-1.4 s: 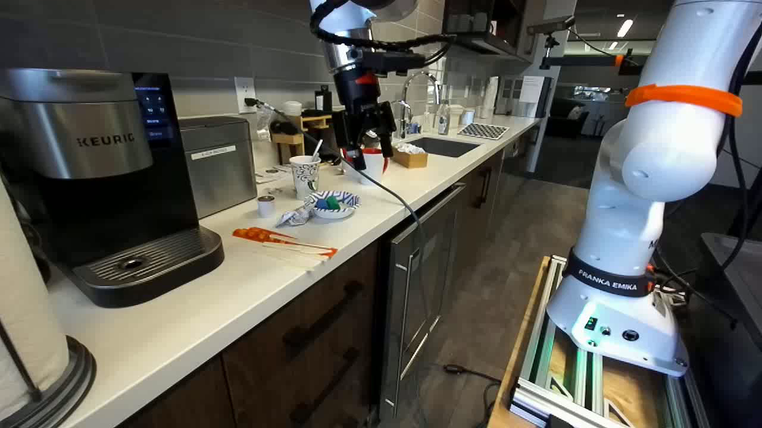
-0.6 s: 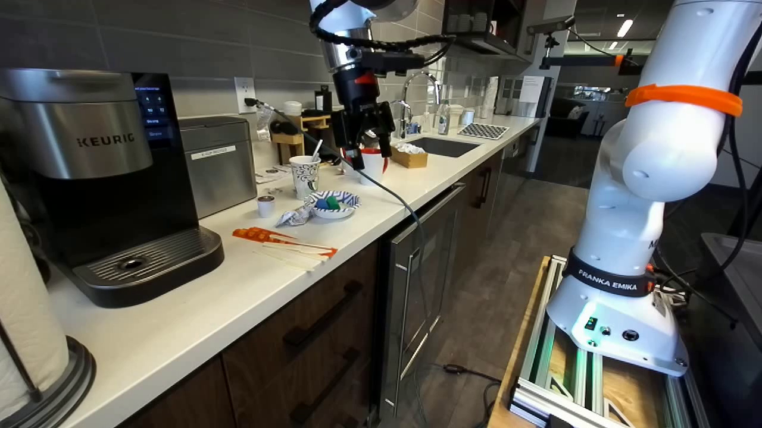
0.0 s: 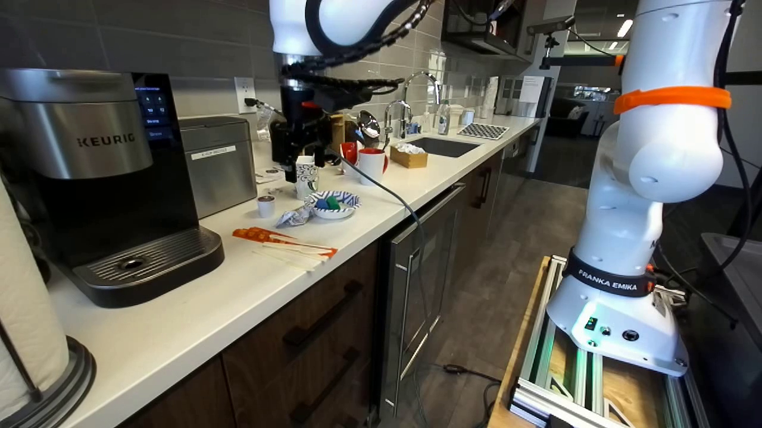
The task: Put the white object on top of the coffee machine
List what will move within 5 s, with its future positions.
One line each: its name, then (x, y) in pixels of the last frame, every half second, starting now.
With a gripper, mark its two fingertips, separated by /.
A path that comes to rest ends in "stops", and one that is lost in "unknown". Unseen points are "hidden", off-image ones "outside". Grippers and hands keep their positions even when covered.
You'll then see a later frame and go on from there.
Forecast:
gripper: (319, 166)/(293, 181) (306, 170)/(285, 190) (297, 176)/(273, 194) (289, 191)/(261, 203) (282, 187)/(255, 197) (282, 188)/(255, 199) (281, 192)/(255, 203) (279, 190)/(253, 200) (280, 191)/(254, 202) (279, 195)/(255, 205) (274, 196)/(255, 203)

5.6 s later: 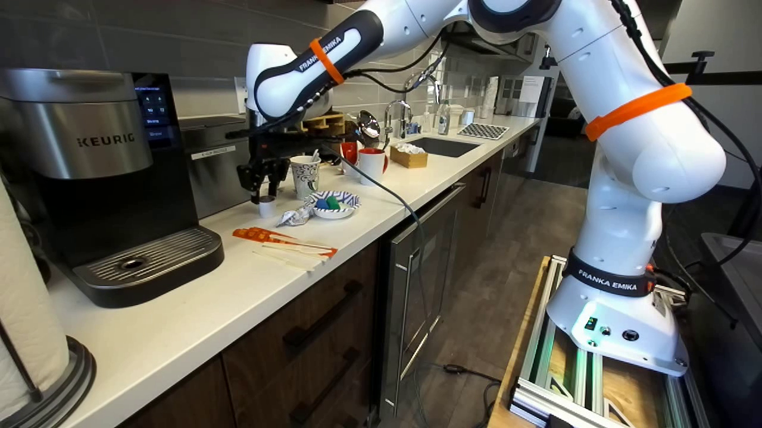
white coffee pod: (267, 206) (268, 189) (272, 157) (258, 97) (243, 77) (192, 39) (135, 20) (105, 36) (113, 42) (121, 48) (129, 54)
gripper: (272, 197)/(257, 202) (272, 179)/(258, 185) (273, 148)/(263, 152) (260, 82)/(251, 85) (252, 67)/(244, 70) outside/(169, 1) (135, 5)/(115, 13) (110, 8)/(86, 15) (123, 12)/(100, 20) (126, 27)/(103, 35) (125, 27)/(97, 37)

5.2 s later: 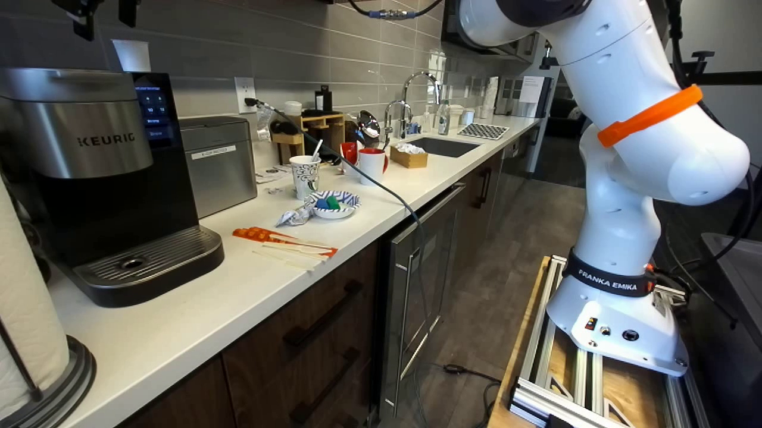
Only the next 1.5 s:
gripper: (126, 22)/(88, 35) outside outside outside

